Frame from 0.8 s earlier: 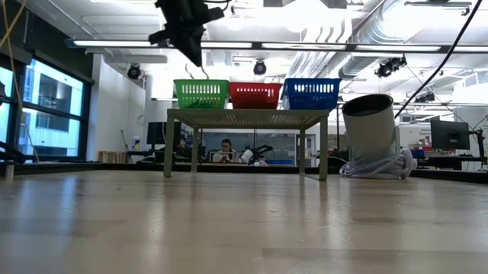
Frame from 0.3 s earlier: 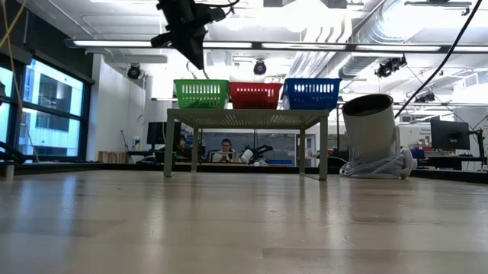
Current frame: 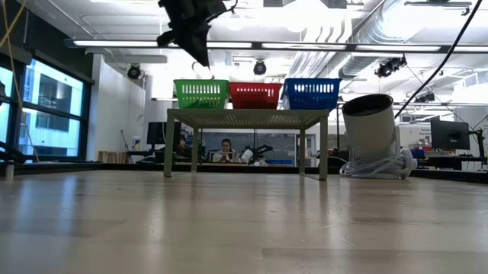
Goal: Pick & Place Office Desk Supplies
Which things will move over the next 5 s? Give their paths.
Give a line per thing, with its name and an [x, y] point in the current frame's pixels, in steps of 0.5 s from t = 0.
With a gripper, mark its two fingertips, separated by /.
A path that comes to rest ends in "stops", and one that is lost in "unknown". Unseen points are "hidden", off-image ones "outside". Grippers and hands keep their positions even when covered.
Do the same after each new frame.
thin light-colored cable: [202, 80] [203, 80] [201, 102] stops
robot's left gripper: [207, 53]/[207, 53] [208, 51]/[209, 51] [202, 52]/[210, 51] [172, 44]/[178, 42] [134, 24]/[138, 23] [108, 32]/[108, 31] [131, 41]/[131, 41] [114, 41]/[114, 41] [98, 37]/[98, 37] [99, 44]/[99, 44] [100, 49]/[100, 49]
robot's right gripper: outside outside outside outside outside [372, 40]/[372, 40] [372, 84]/[372, 84] [375, 82]/[375, 82] [379, 85]/[379, 85] [381, 95]/[381, 95] [393, 78]/[393, 78]

